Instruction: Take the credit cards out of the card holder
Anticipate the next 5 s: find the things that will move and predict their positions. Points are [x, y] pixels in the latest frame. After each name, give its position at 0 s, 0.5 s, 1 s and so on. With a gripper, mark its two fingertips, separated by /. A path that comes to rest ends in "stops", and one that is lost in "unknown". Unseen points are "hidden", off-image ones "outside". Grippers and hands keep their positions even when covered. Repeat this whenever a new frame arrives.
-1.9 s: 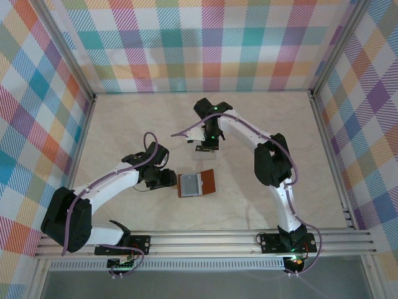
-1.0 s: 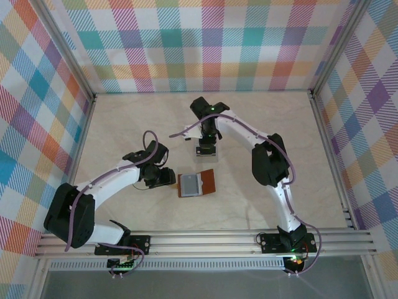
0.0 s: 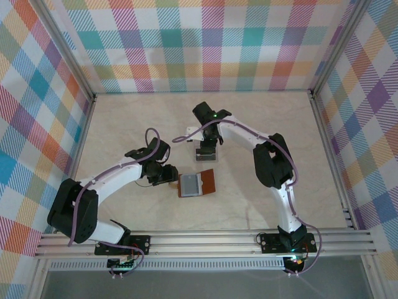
robot's left gripper: [165, 181]/[175, 178] [170, 178]/[178, 176] [177, 181]/[179, 180] [178, 185]/[178, 185] [178, 185]/[178, 185] [178, 185]/[178, 185] [178, 185]/[178, 185] [178, 186]/[178, 186] [176, 188]/[176, 187] [182, 183]/[184, 182] [183, 186]/[185, 186]
robot's right gripper: [206, 147]/[206, 137] [204, 143]/[207, 132] [208, 143]/[215, 139] [204, 167]/[212, 167] [191, 174]/[195, 174] [184, 183]/[186, 184] [185, 182]/[194, 182] [197, 183]/[207, 181] [210, 180]/[221, 177] [201, 175]/[208, 174] [202, 181]/[206, 181]

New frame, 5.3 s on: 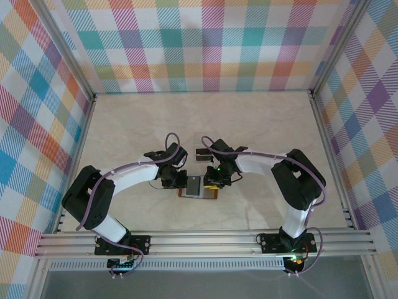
robot's right gripper: [205, 186]/[209, 187] [201, 180]/[205, 181] [198, 182]/[202, 183] [198, 183]/[199, 183] [199, 183]/[199, 183] [196, 183]/[199, 184] [198, 184]/[198, 184] [200, 183]/[203, 184] [197, 184]/[200, 185] [195, 183]/[196, 183] [196, 182]/[196, 182]

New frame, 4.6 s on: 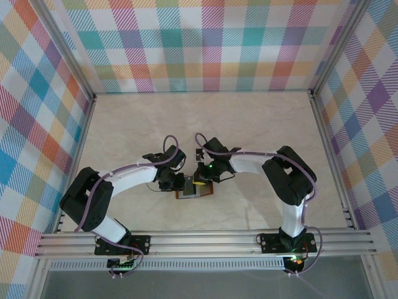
black credit card: [193, 186] [196, 184] [202, 184] [207, 175] [207, 167] [207, 158] [206, 150] [208, 144] [206, 151] stops
robot's left gripper: [178, 189]/[181, 189] [178, 188]/[182, 188] [178, 188]/[182, 188] [175, 183]/[178, 183] [175, 187]/[175, 187] stops
robot's right gripper: [194, 182]/[195, 182] [196, 182]/[196, 182] [204, 179]/[205, 179] [209, 170]/[210, 170] [210, 166]/[210, 166] [207, 158]/[208, 158] [208, 147]/[208, 146] [206, 142]/[206, 142] [206, 150]/[206, 150] [204, 145]/[203, 141] [203, 133]/[206, 127]

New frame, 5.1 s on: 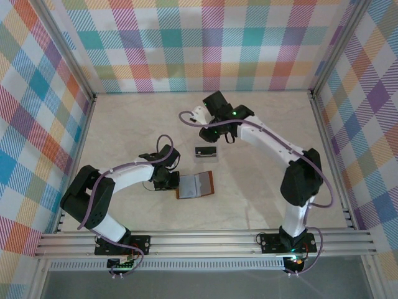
robot's left gripper: [173, 187]/[174, 187] [175, 187]/[176, 187] [175, 187]/[176, 187] [175, 187]/[176, 187] [175, 187]/[176, 187] [175, 187]/[176, 187] [175, 187]/[176, 187] [175, 187]/[176, 187] [177, 187]/[177, 187] [183, 186]/[186, 185] [180, 189]/[183, 188]
robot's right gripper: [204, 135]/[207, 129] [198, 156]/[202, 156] [188, 178]/[191, 179] [182, 183]/[184, 184] [182, 185]/[187, 186] [187, 184]/[195, 185] [196, 185]/[206, 185] [203, 185]/[213, 184] [207, 183]/[217, 182] [202, 181]/[208, 181] [196, 181]/[199, 182]

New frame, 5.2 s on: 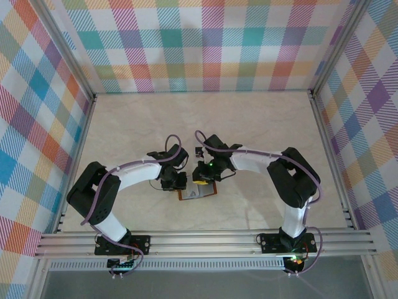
white credit card: [190, 187] [191, 187] [192, 187] [191, 187] [191, 187] [191, 187] [193, 186] [195, 186] [199, 185] [202, 184] [203, 183]
robot's right gripper: [194, 182]/[197, 182] [194, 184]/[197, 185] [197, 183]/[200, 184] [197, 182]/[200, 183] [197, 182]/[201, 183] [196, 183]/[200, 184] [195, 185]/[198, 186] [197, 184]/[198, 184] [207, 181]/[207, 181] [207, 181]/[208, 181] [204, 182]/[204, 182]

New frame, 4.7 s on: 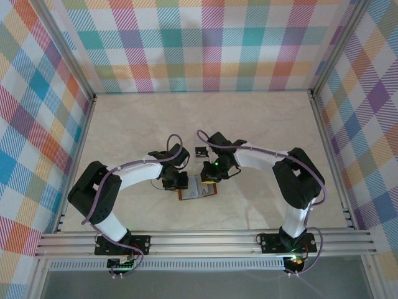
white credit card: [202, 184] [203, 183] [206, 176] [206, 163] [206, 151] [206, 143] stops
robot's left gripper: [181, 188]/[184, 188] [181, 188]/[184, 188] [181, 187]/[184, 187] [177, 182]/[181, 182] [172, 183]/[176, 182] [171, 185]/[175, 184] [171, 185]/[175, 184] [171, 185]/[175, 184] [172, 186]/[176, 185] [174, 187]/[176, 187] [173, 190]/[174, 190]
robot's right gripper: [203, 181]/[205, 182] [204, 180]/[205, 180] [207, 172]/[207, 172] [205, 151]/[206, 150] [204, 138]/[204, 137] [206, 142]/[206, 142] [205, 145]/[205, 140] [204, 137]/[205, 131] [205, 135]/[206, 129] [203, 138]/[208, 133] [198, 164]/[202, 164]

